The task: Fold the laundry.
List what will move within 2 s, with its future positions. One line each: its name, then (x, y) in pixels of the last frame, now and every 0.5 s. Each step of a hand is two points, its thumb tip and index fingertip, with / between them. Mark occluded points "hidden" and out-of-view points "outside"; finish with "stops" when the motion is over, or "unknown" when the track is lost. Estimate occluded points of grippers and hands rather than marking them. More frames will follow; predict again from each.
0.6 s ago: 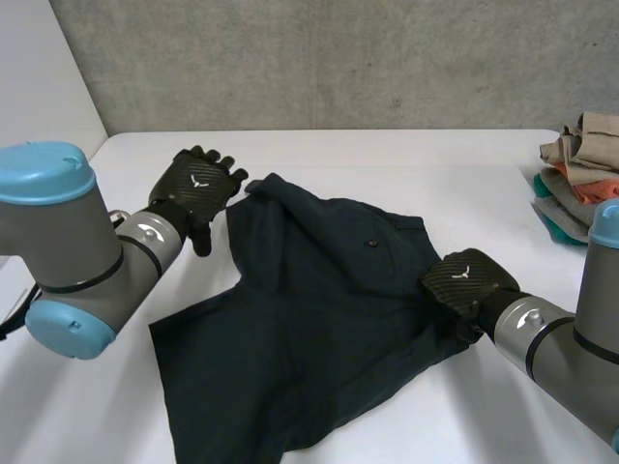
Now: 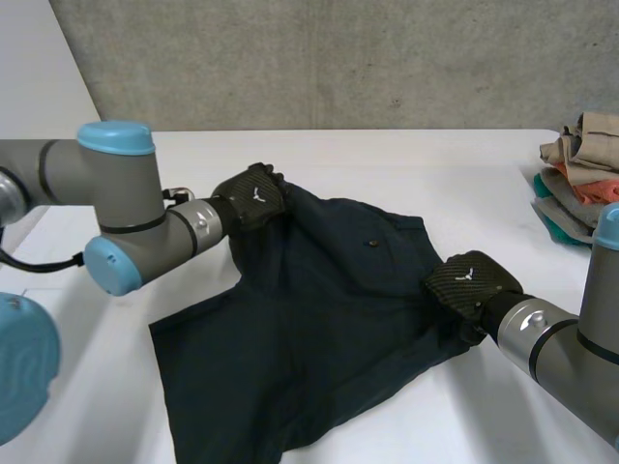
dark shorts: (297, 321) (296, 319) (294, 317) (290, 311) (288, 295)
left robot hand: (261, 232)/(288, 200) (268, 228)/(290, 208) (201, 215)/(226, 183) (164, 256)/(201, 193) (191, 362)/(217, 325)
right robot hand: (440, 315)/(427, 293) (442, 314)/(428, 291) (434, 312)/(420, 291) (421, 298)/(409, 277) (414, 249)/(405, 226)

